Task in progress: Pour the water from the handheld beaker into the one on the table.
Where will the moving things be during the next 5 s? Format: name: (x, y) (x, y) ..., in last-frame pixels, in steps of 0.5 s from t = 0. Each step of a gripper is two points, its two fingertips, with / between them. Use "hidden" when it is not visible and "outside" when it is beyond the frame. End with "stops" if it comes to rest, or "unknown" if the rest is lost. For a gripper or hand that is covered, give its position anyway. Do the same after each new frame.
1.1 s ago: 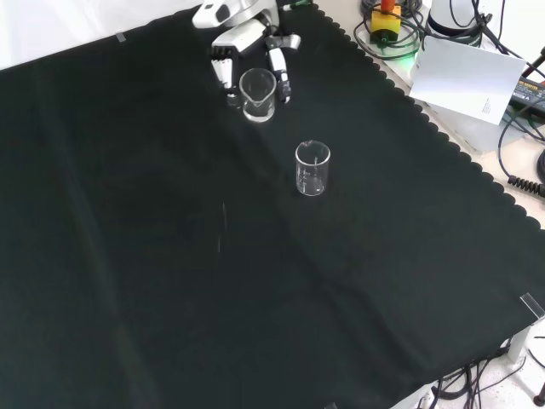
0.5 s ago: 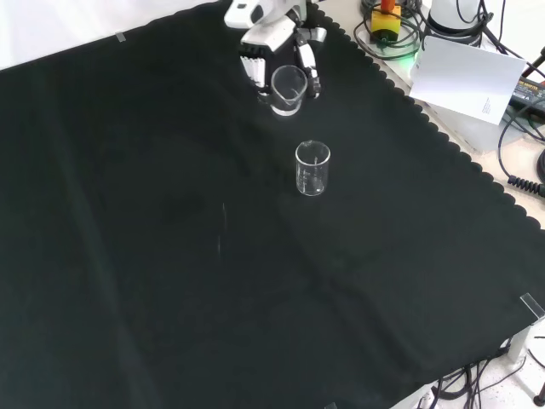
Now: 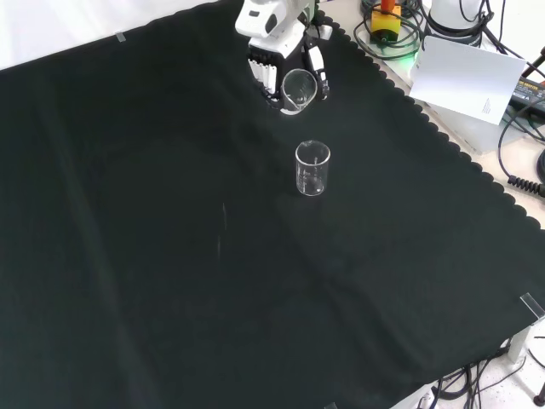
clear glass beaker: (297, 92) (300, 99) (302, 105) (305, 109) (307, 113) (310, 117) (311, 119) (312, 121) stops
robot gripper: (276, 104)/(323, 95) (277, 111)/(324, 102) (279, 118)/(325, 108) (281, 123)/(327, 110) (284, 127)/(330, 113) (286, 132)/(332, 115) (288, 135)/(334, 117) (290, 138)/(336, 120) stops

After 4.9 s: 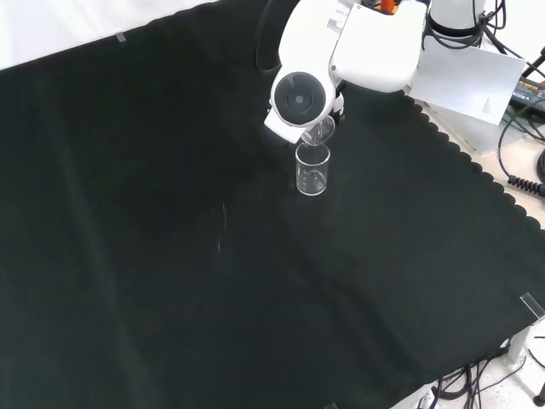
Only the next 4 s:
clear glass beaker: (313, 124) (312, 124) (311, 124) (310, 124) (310, 124) (309, 124) (309, 123) (309, 122) (306, 114)
robot gripper: (291, 141)/(337, 122) (290, 141)/(336, 123) (290, 141)/(336, 124) (289, 141)/(336, 124) (288, 141)/(335, 124) (288, 141)/(335, 124) (288, 141)/(335, 123) (286, 139)/(334, 121) (282, 129)/(330, 113)

